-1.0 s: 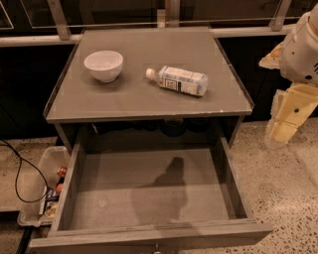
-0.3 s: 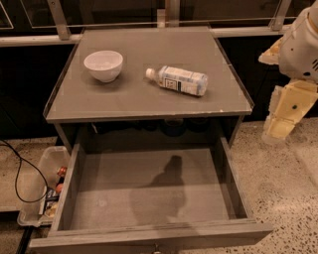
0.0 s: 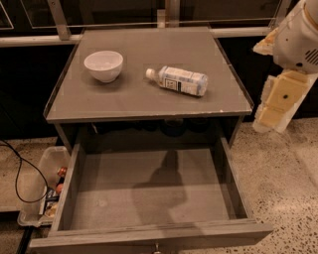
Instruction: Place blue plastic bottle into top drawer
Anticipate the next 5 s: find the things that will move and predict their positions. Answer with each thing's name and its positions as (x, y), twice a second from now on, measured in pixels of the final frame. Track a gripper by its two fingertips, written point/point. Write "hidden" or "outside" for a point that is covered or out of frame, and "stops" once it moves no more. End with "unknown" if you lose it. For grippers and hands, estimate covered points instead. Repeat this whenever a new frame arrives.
robot gripper: (260, 128)/(253, 49) (243, 111)/(242, 41) (224, 96)/(227, 34) (205, 90)/(207, 35) (192, 90)/(196, 40) (184, 93)/(191, 49) (181, 99)/(189, 59) (180, 94)/(186, 65) (180, 90)/(182, 72) (180, 89)/(182, 72) (183, 94)/(184, 76)

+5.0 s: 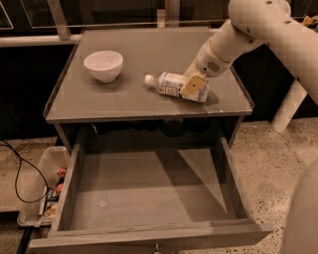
plastic bottle with blue label: (179, 86) (193, 100) (208, 119) (205, 150) (202, 164) (198, 169) (191, 175) (183, 181) (179, 183) (179, 184) (178, 188)
robot gripper: (183, 94)/(184, 76) (197, 109)/(199, 87) (212, 129)/(214, 104) (211, 163)/(214, 136) (207, 177)/(210, 151) (202, 181)/(205, 157) (195, 187)/(199, 164) (188, 193)/(192, 170) (183, 195)/(188, 174) (182, 196)/(188, 175) (181, 199)/(187, 178)

